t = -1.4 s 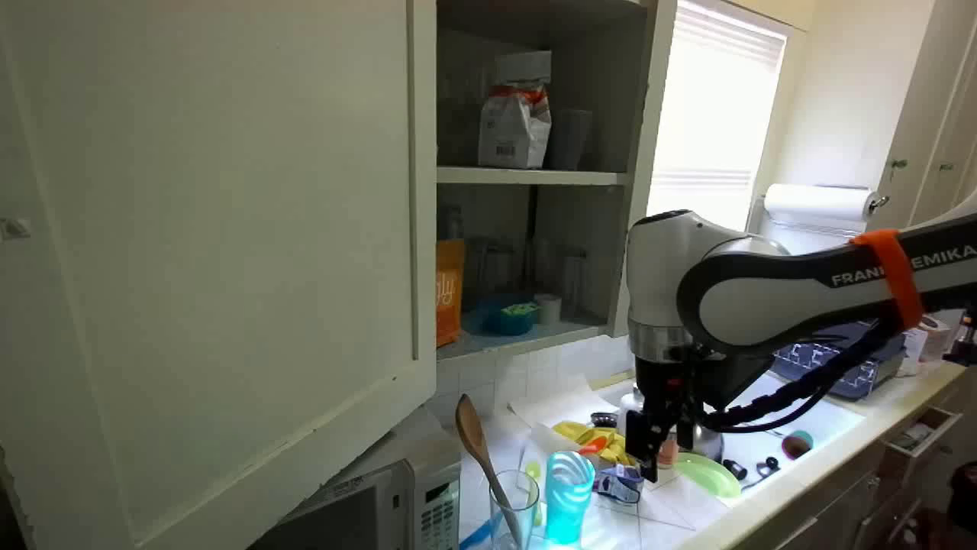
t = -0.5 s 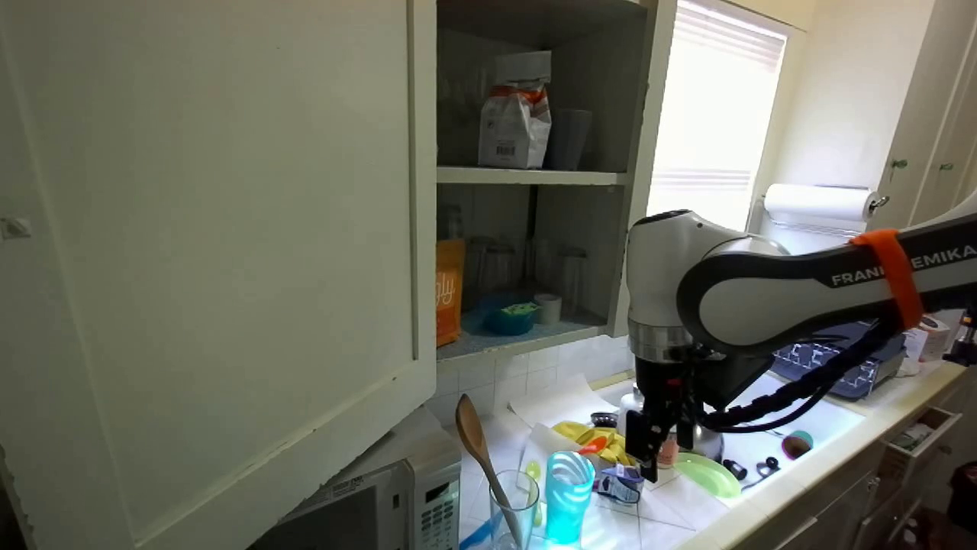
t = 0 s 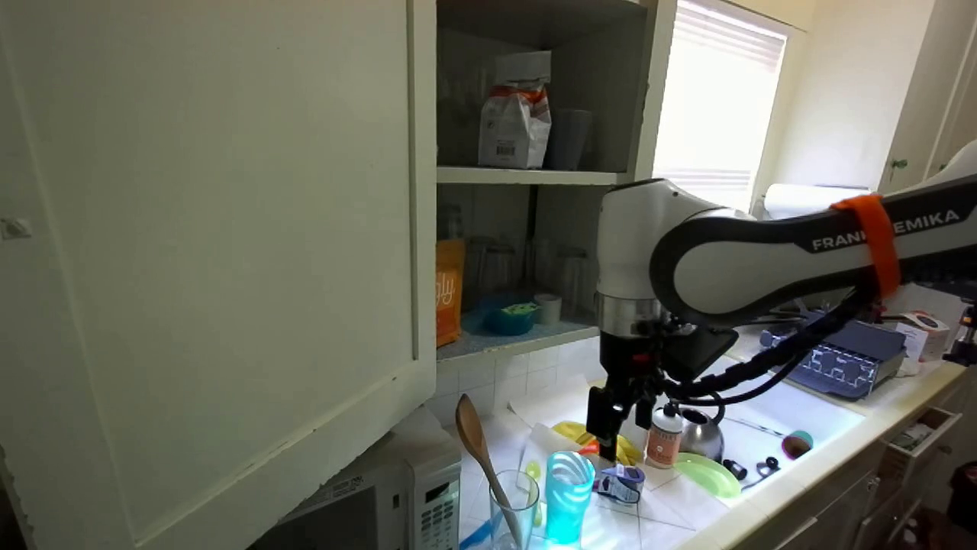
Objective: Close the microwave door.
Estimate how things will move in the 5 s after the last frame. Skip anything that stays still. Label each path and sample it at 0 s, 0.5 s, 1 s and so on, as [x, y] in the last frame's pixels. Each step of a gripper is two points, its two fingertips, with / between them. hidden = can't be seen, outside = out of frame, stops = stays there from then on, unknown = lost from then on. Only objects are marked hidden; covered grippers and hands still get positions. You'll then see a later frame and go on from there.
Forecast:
gripper: [643, 427]/[611, 457] [578, 436]/[553, 474] [502, 461]/[490, 520] [484, 464]/[475, 526] [403, 506]/outside outside outside outside outside outside outside

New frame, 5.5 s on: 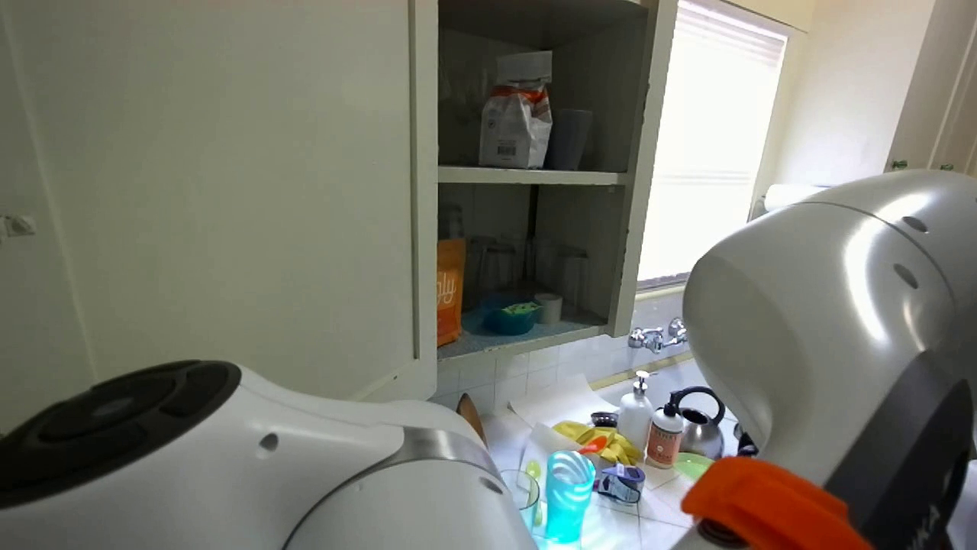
white microwave door: hidden hidden hidden hidden hidden hidden [308, 544] [317, 538] [324, 535] [338, 526] [344, 522]
gripper: outside outside outside outside outside outside outside [417, 544]/[417, 544] [418, 526]/[417, 527] [415, 506]/[415, 506] [410, 494]/[410, 494]

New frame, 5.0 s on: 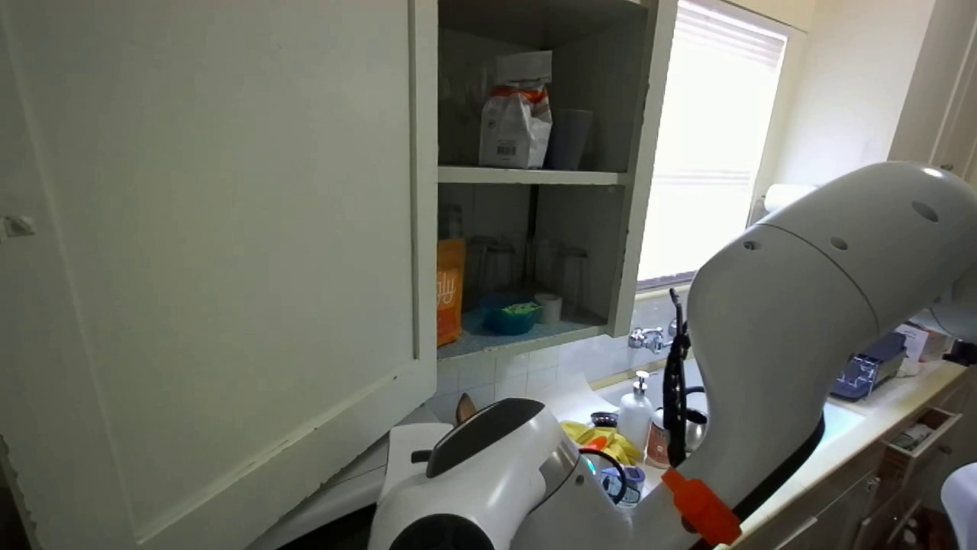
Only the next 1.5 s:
gripper: [410, 494]/[410, 494] [407, 494]/[407, 494] [359, 538]/[357, 539] outside

